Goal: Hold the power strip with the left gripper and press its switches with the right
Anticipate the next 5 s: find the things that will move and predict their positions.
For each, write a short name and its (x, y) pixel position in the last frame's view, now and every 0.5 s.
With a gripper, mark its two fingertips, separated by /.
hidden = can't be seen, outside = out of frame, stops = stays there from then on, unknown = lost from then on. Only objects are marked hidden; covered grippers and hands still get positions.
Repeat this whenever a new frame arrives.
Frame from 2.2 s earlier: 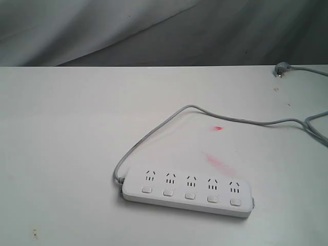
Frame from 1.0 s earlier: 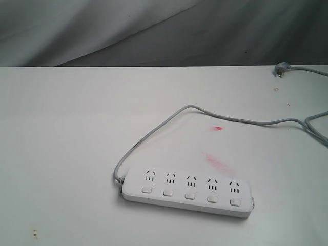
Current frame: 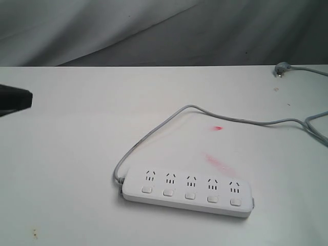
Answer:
white power strip: (188, 192) (188, 192) (188, 192) (188, 192) (188, 192) (188, 192) (188, 192) (188, 188) (189, 182) stops
robot's left gripper: (28, 97)/(28, 97) (52, 119)/(52, 119) (60, 154)/(60, 154) (62, 166)/(62, 166) (78, 135)/(68, 170) (134, 161)/(118, 205) (145, 161)/(131, 201) (143, 169)/(133, 201) (143, 163)/(135, 195) stops

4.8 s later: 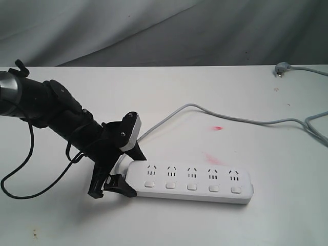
robot's right gripper: outside outside outside (284, 66)/(287, 63) (215, 95)/(235, 84) (167, 143)/(178, 115) (145, 169)/(153, 139) (143, 179)/(150, 146) (147, 183)/(155, 150) (148, 182)/(158, 149) (163, 149)/(176, 118)

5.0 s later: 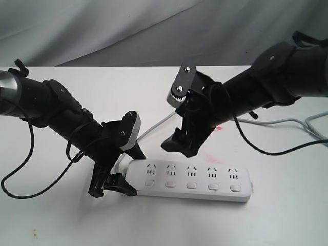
robot's right gripper: (163, 149)/(176, 118) (167, 179)/(178, 148) (172, 183)/(183, 152) (168, 179)/(181, 147) (186, 182)/(200, 151) (189, 187)/(203, 157) (193, 148)/(211, 118) (208, 181)/(225, 152) (208, 191)/(225, 163) (232, 164)/(258, 139) (229, 182)/(253, 157)

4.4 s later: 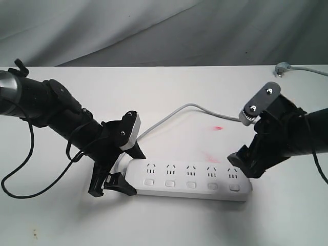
robot's right gripper: (230, 161)/(255, 136) (229, 182)/(253, 156) (232, 183)/(255, 158) (229, 189)/(254, 166) (246, 76)/(288, 61) outside (295, 20)/(297, 19) (291, 27)/(292, 26) outside outside outside

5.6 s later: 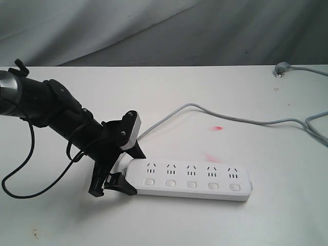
robot's left gripper: (143, 161)/(135, 193) (143, 161)/(135, 193) (143, 161)/(135, 193) (143, 161)/(135, 193) (143, 161)/(135, 193) (143, 161)/(135, 193) (144, 158)/(136, 193) (132, 74)/(139, 95) outside outside outside

